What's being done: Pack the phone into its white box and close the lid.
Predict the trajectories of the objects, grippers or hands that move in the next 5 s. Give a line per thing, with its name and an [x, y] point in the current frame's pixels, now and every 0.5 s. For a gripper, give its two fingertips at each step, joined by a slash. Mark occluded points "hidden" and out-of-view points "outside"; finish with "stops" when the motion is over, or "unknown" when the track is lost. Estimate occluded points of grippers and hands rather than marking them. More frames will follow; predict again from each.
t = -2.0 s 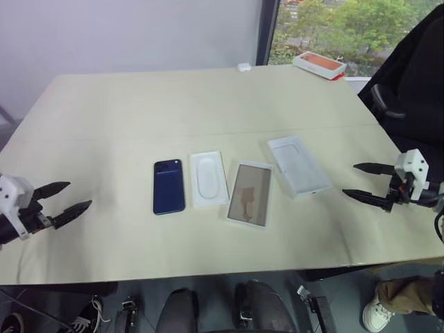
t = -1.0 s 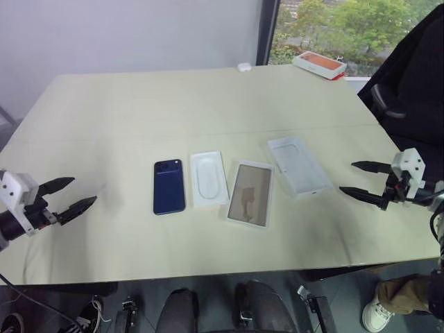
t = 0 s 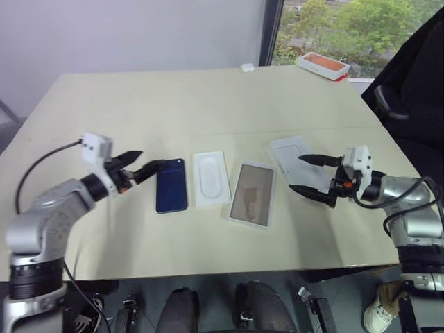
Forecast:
white insert tray: [211, 178] [211, 178] [211, 178] [213, 179] [212, 175] [204, 167] [194, 157] [194, 156] [196, 155] [204, 153] [216, 158]
white box base with brown interior: [253, 194] [253, 194] [253, 194] [253, 194] [254, 194] [254, 194] [254, 194] [256, 190] [246, 174] [243, 178] [244, 178]
left gripper: [143, 152]/[165, 162] [201, 173]/[204, 175] [211, 169]/[213, 172] [213, 173]/[213, 178] [203, 176]/[203, 182] [194, 167]/[194, 172] [185, 158]/[184, 160] [184, 156]/[182, 159] [187, 155]/[185, 158] [194, 153]/[192, 156] [206, 158]/[206, 163]
right gripper: [298, 157]/[289, 186] [292, 160]/[282, 189] [291, 157]/[280, 186] [290, 156]/[278, 184] [284, 162]/[274, 190] [269, 178]/[262, 209] [254, 200]/[247, 231] [249, 217]/[246, 223] [243, 203]/[240, 207] [239, 196]/[240, 216] [261, 179]/[258, 198]

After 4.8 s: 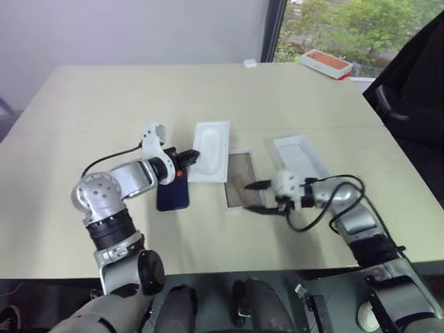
white insert tray: [210, 152] [225, 166] [233, 170] [240, 174] [241, 176] [240, 176] [241, 176] stops
left gripper: [200, 152]/[198, 155] [214, 166]/[216, 176] [222, 170]/[226, 179] [231, 172]/[233, 178] [226, 164]/[227, 167] [187, 156]/[200, 159] [174, 160]/[187, 170] [171, 160]/[184, 171] [171, 159]/[184, 169] [156, 158]/[168, 164] [146, 161]/[152, 163]
right gripper: [244, 187]/[243, 207] [285, 166]/[280, 185] [282, 166]/[276, 184] [278, 166]/[273, 184] [271, 164]/[266, 181] [253, 163]/[250, 170] [242, 173]/[241, 177] [239, 176]/[239, 178] [240, 174]/[240, 177] [237, 159]/[237, 161] [218, 158]/[217, 160]

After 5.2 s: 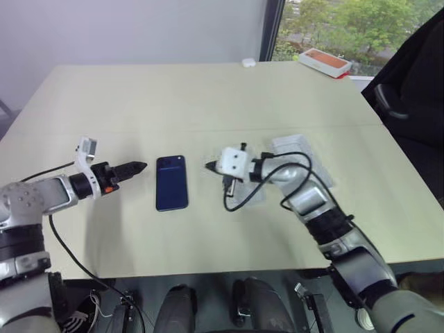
left gripper: [146, 164]/[147, 165] [157, 174]/[157, 176] [163, 175]/[163, 178] [169, 176]/[169, 179] [190, 180]/[187, 183] [186, 183]/[184, 186] [180, 182]/[178, 185] [178, 182]/[177, 185] [174, 182]/[172, 184] stops
right gripper: [205, 164]/[205, 166] [192, 176]/[192, 178] [191, 177]/[191, 179] [191, 178]/[191, 180] [192, 178]/[192, 180] [192, 179]/[192, 181] [192, 179]/[192, 181] [193, 178]/[193, 180] [202, 164]/[200, 168] [220, 168]/[215, 180] [235, 181]/[232, 194]

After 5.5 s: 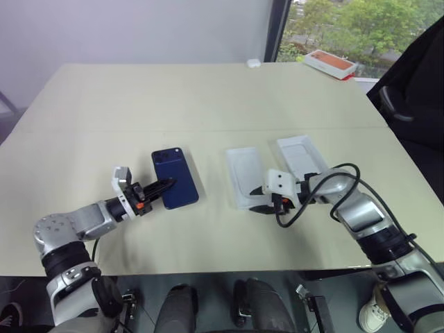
dark blue phone: [175, 178] [176, 178] [177, 178] [185, 177] [196, 175] [207, 173] [224, 187] [226, 187] [230, 187] stops
white insert tray: [248, 176] [246, 178] [236, 185] [232, 187] stops
white box base with brown interior: [248, 178] [246, 180] [236, 187] [232, 188] stops
left gripper: [176, 180]/[175, 182] [177, 180]/[176, 182] [178, 180]/[177, 182] [187, 179]/[185, 182] [198, 178]/[196, 181] [209, 177]/[207, 180] [223, 189]/[222, 191] [226, 186]/[223, 191] [221, 179]/[215, 190] [198, 171]/[200, 181] [175, 163]/[185, 171]
right gripper: [250, 194]/[249, 209] [242, 201]/[241, 211] [232, 209]/[230, 220] [237, 201]/[235, 215] [246, 191]/[243, 208] [255, 180]/[250, 200] [261, 178]/[256, 198] [264, 179]/[258, 198] [262, 177]/[257, 196] [260, 169]/[253, 188] [257, 161]/[250, 180]

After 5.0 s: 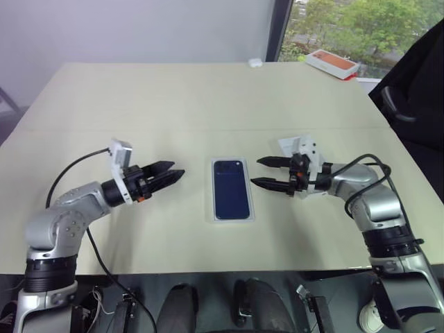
dark blue phone: [231, 189] [232, 189] [232, 189] [237, 189] [255, 192] stops
white insert tray: [232, 189] [233, 189] [233, 189] [238, 189] [255, 191] stops
white box base with brown interior: [232, 190] [233, 190] [233, 190] [238, 190] [255, 193] stops
left gripper: [175, 163]/[185, 171] [173, 175]/[179, 182] [194, 190]/[195, 191] [218, 186]/[218, 188] [234, 191]/[234, 193] [236, 191]/[236, 193] [217, 183]/[217, 185] [178, 163]/[194, 180] [182, 163]/[198, 178] [185, 164]/[203, 180] [187, 166]/[204, 184]
right gripper: [257, 161]/[250, 180] [259, 170]/[254, 184] [259, 188]/[259, 190] [257, 191]/[257, 193] [274, 191]/[274, 194] [276, 193]/[276, 195] [279, 189]/[279, 191] [295, 148]/[282, 166] [298, 151]/[286, 169] [305, 157]/[286, 165] [302, 162]/[285, 170]

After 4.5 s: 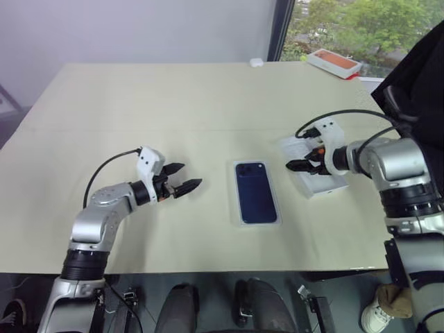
white box lid: [313, 165] [313, 165] [313, 165] [311, 164] [305, 157] [265, 155] [225, 152] [218, 176] [225, 185] [236, 183] [241, 182]
left gripper: [185, 164]/[203, 180] [187, 166]/[204, 184] [190, 168]/[205, 190] [189, 166]/[206, 189] [189, 165]/[206, 187] [181, 158]/[198, 178] [173, 151]/[190, 169] [176, 156]/[194, 176] [207, 179]/[208, 180] [225, 173]/[226, 175] [232, 172]/[232, 174]
right gripper: [305, 157]/[286, 165] [302, 162]/[285, 170] [300, 165]/[286, 173] [289, 170]/[284, 173] [284, 163]/[280, 165] [252, 158]/[251, 161] [221, 153]/[223, 156] [212, 169]/[215, 171] [221, 178]/[223, 180] [232, 176]/[234, 178] [268, 166]/[272, 169]

